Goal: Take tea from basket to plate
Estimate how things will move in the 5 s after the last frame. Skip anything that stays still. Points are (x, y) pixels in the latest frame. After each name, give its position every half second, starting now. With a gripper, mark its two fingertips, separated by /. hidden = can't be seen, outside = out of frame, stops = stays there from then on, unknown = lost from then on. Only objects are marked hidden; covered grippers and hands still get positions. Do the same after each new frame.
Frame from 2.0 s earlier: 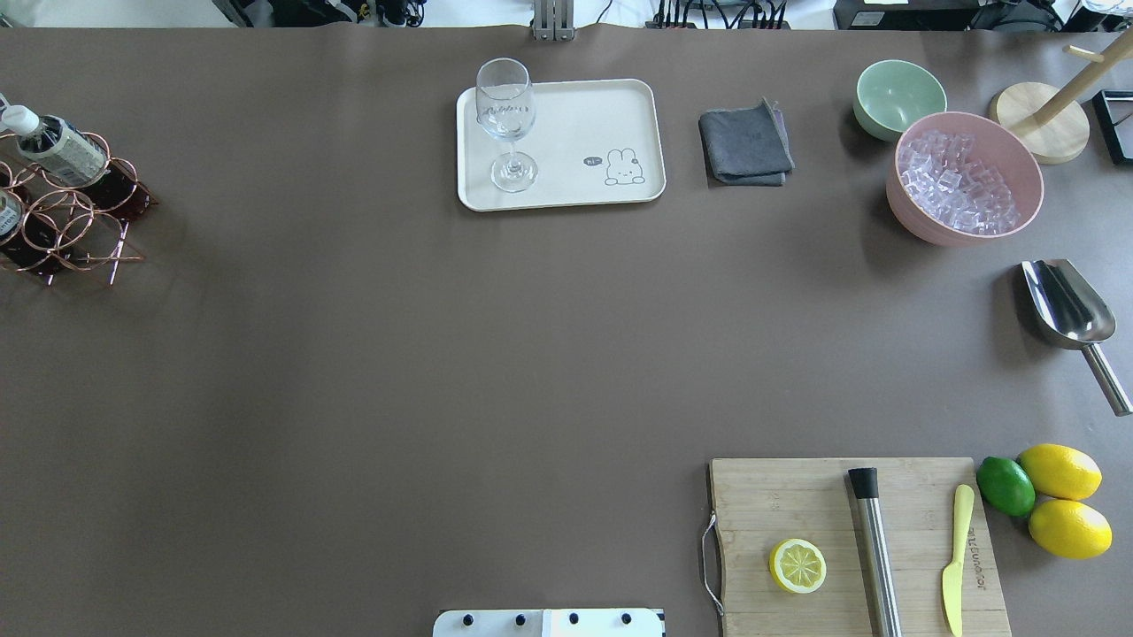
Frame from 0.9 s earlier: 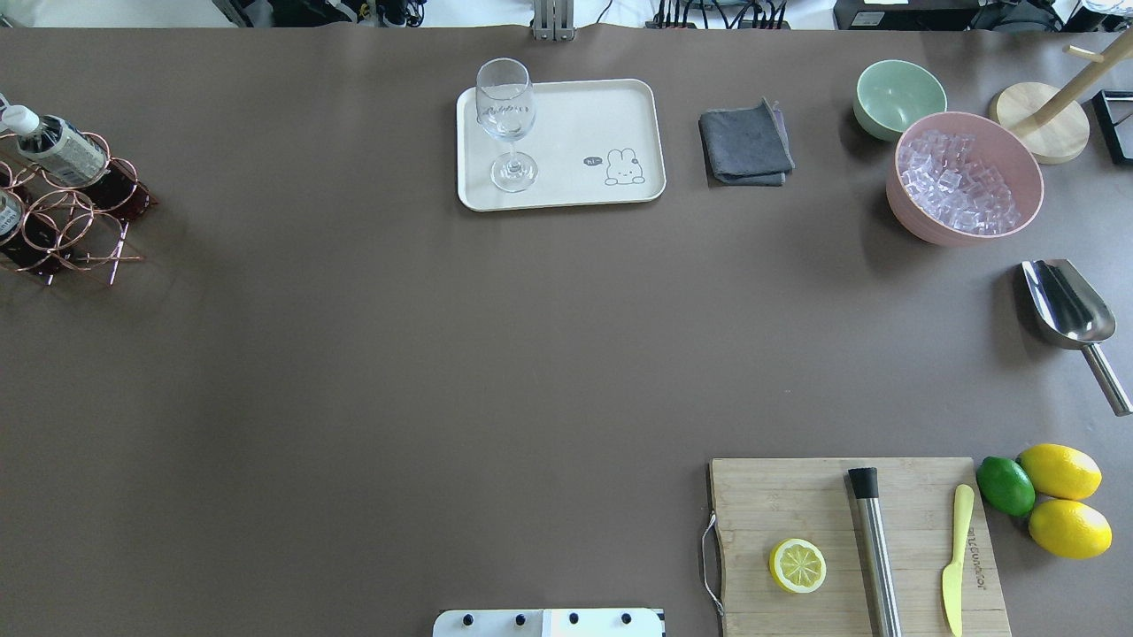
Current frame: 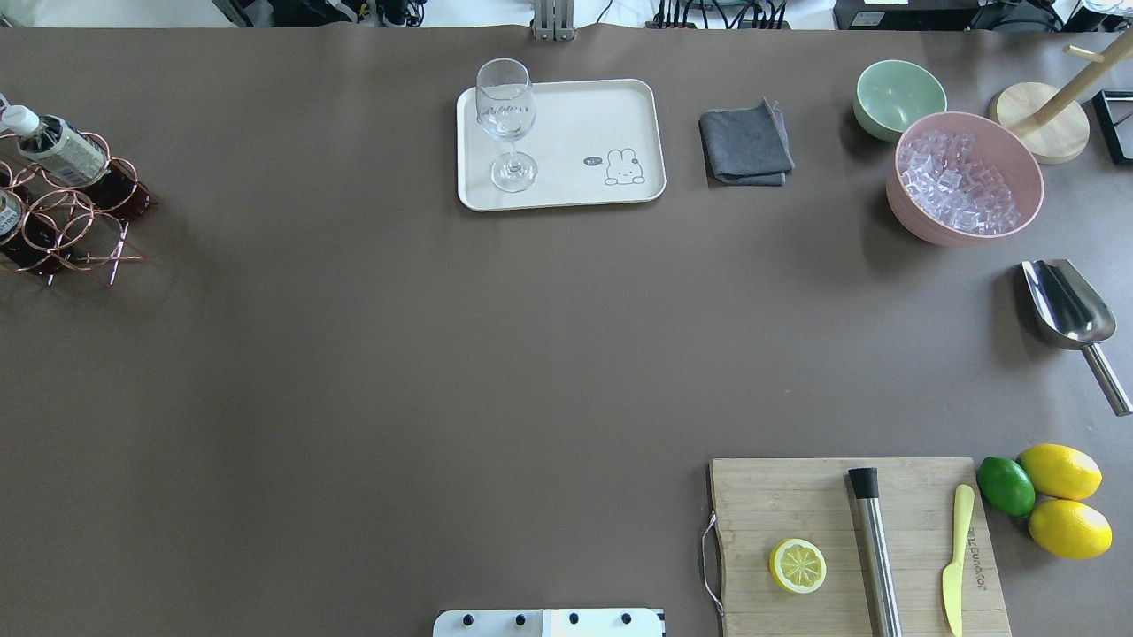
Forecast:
copper wire basket: (35, 205) (35, 205) (35, 205) (35, 205) (34, 211) (50, 211) (80, 214) (148, 215) (196, 249) (274, 278) (370, 317)
tea bottle with white cap: (78, 165) (78, 165) (78, 165) (78, 165) (80, 169) (109, 165) (151, 168) (231, 168) (288, 199) (359, 219) (449, 257)
tea bottle with white cap: (7, 225) (7, 225) (7, 225) (7, 225) (7, 229) (24, 224) (52, 225) (132, 231) (186, 268) (267, 299) (367, 344)
tea bottle with white cap: hidden hidden hidden hidden hidden hidden (16, 173) (80, 161) (119, 193) (186, 230) (283, 278)
robot's left gripper: outside outside outside outside outside outside outside outside (70, 103)/(69, 125) (153, 143)/(155, 166) (281, 205)/(284, 228)
robot's right gripper: outside outside outside outside outside outside outside outside outside (1028, 164)/(1079, 150) (918, 163)/(963, 140)

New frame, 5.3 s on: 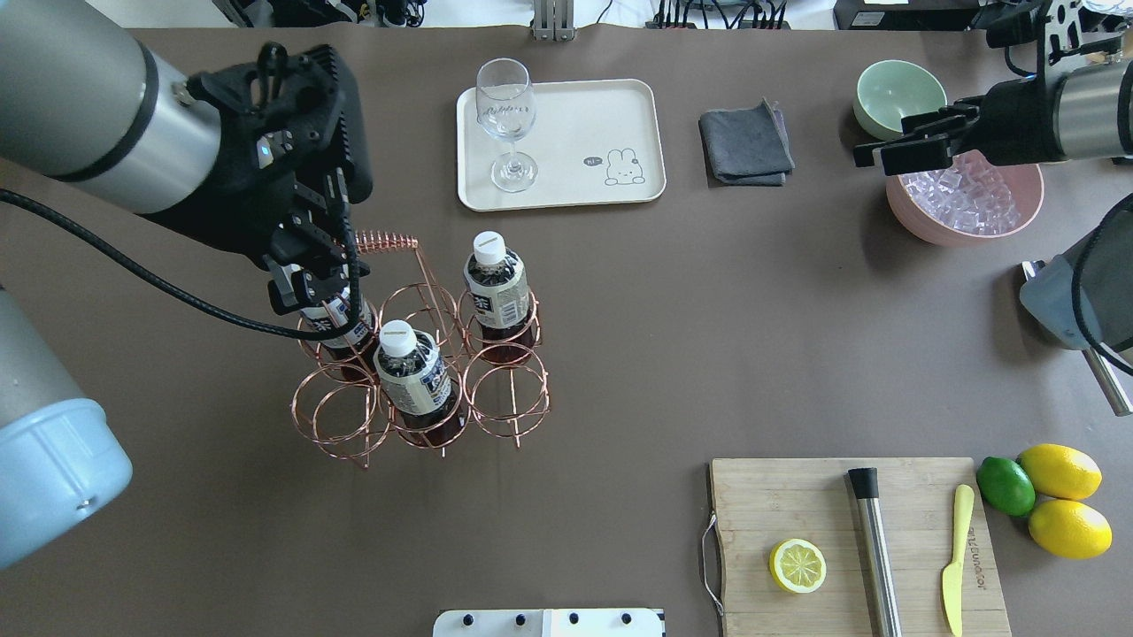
copper wire basket: (420, 354) (466, 372) (484, 393) (494, 402) stops
tea bottle with white cap: (501, 299) (548, 316) (564, 338) (571, 345) stops
tea bottle with white cap: (420, 384) (467, 398) (486, 421) (495, 430) stops
tea bottle with white cap: (338, 318) (395, 336) (411, 359) (420, 368) stops
robot's left gripper: (356, 247)/(359, 270) (425, 275)/(427, 299) (460, 314)/(462, 337) (465, 324)/(467, 347) (461, 325)/(463, 348) stops
robot's right gripper: (854, 156)/(898, 128) (795, 151)/(834, 122) (707, 160)/(743, 127) (646, 211)/(684, 165) (610, 248)/(647, 194) (567, 316)/(606, 254) (551, 350)/(591, 283) (552, 351)/(591, 283) (552, 345)/(593, 277) (546, 342)/(587, 275) (539, 336)/(579, 273)

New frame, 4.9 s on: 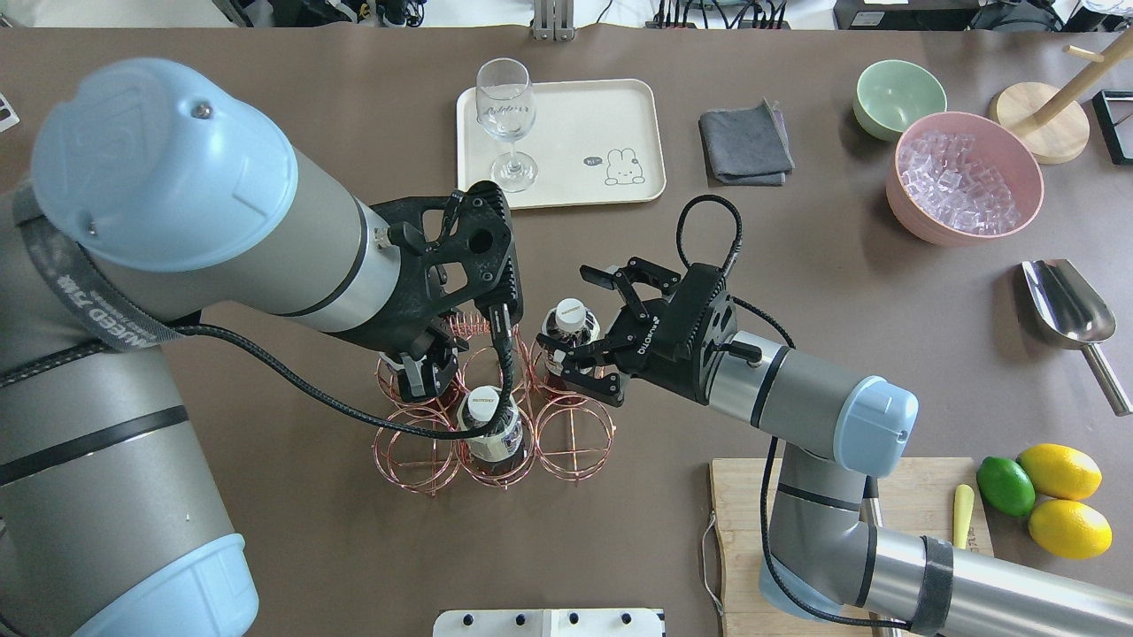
copper wire basket: (494, 403) (495, 401) (496, 399) (496, 396) (493, 394) (488, 394) (480, 369) (425, 313) (334, 275) (240, 238) (146, 202)
tea bottle with white cap: (570, 347) (571, 344) (569, 335) (564, 313) (571, 257) (583, 193) (600, 146) (616, 97) (621, 78) (621, 89) (621, 99)
tea bottle with white cap: (494, 432) (496, 430) (498, 428) (498, 425) (494, 421) (486, 419) (478, 395) (420, 340) (322, 301) (221, 262) (120, 222)
tea bottle with white cap: (421, 370) (420, 369) (419, 368) (417, 368) (414, 365) (412, 359) (403, 332) (345, 275) (252, 238) (157, 200) (63, 163)
robot's left gripper: (455, 323)/(458, 346) (454, 323)/(456, 345) (452, 322)/(455, 345) (450, 322)/(453, 345) (442, 322)/(445, 345) (436, 317)/(438, 340) (417, 285)/(420, 308) (355, 219)/(358, 243) (193, 142)/(195, 165) (57, 115)/(60, 138) outside
robot's right gripper: (539, 336)/(579, 273) (544, 314)/(561, 288) (544, 308)/(559, 284) (537, 271)/(555, 246) (545, 206)/(565, 182) (563, 117)/(584, 94) (580, 75)/(602, 54) (597, 23)/(619, 7) outside (614, 23)/(634, 11) (611, 39)/(631, 27)

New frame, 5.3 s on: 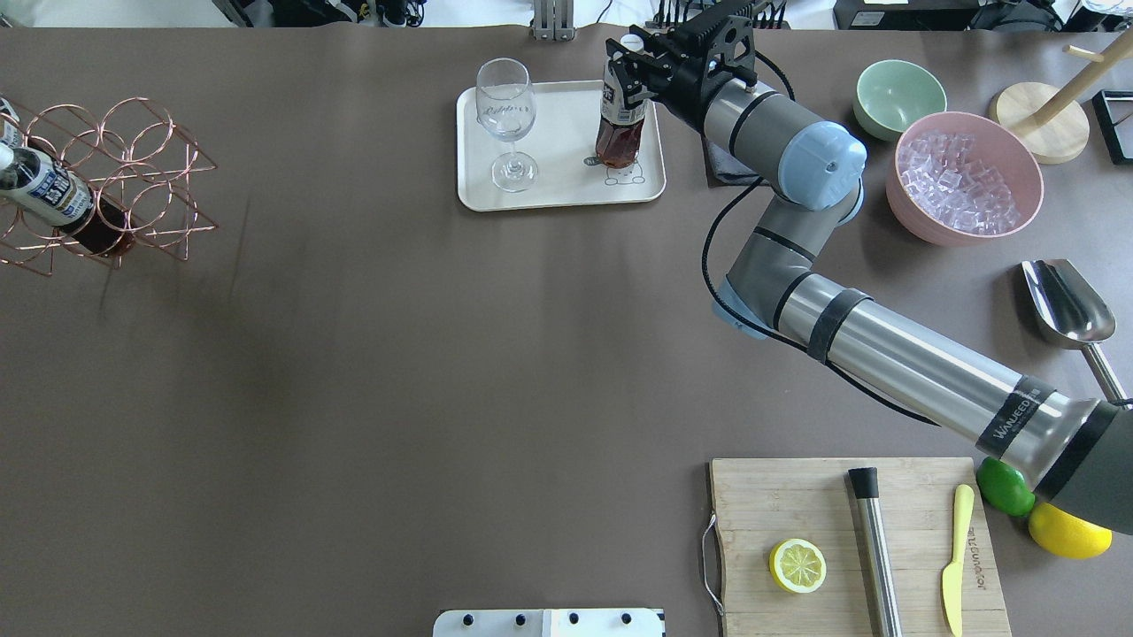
copper wire basket: (92, 180) (55, 209) (51, 198) (57, 220) (59, 227) (65, 218) (70, 230) (68, 226) (69, 230) stops
tea bottle with white cap: (62, 200) (22, 234) (15, 219) (20, 235) (24, 241) (32, 231) (41, 245) stops
tea bottle with white cap: (9, 142) (1, 190) (0, 178) (3, 189) (4, 195) (6, 185) (10, 199) (11, 199) (12, 204) stops
robot's right gripper: (609, 44)/(629, 32) (599, 52)/(637, 29) (591, 55)/(646, 22) (578, 19)/outside (749, 56)/(817, 19) (925, 76)/(1006, 49) (1080, 126)/outside outside outside outside outside

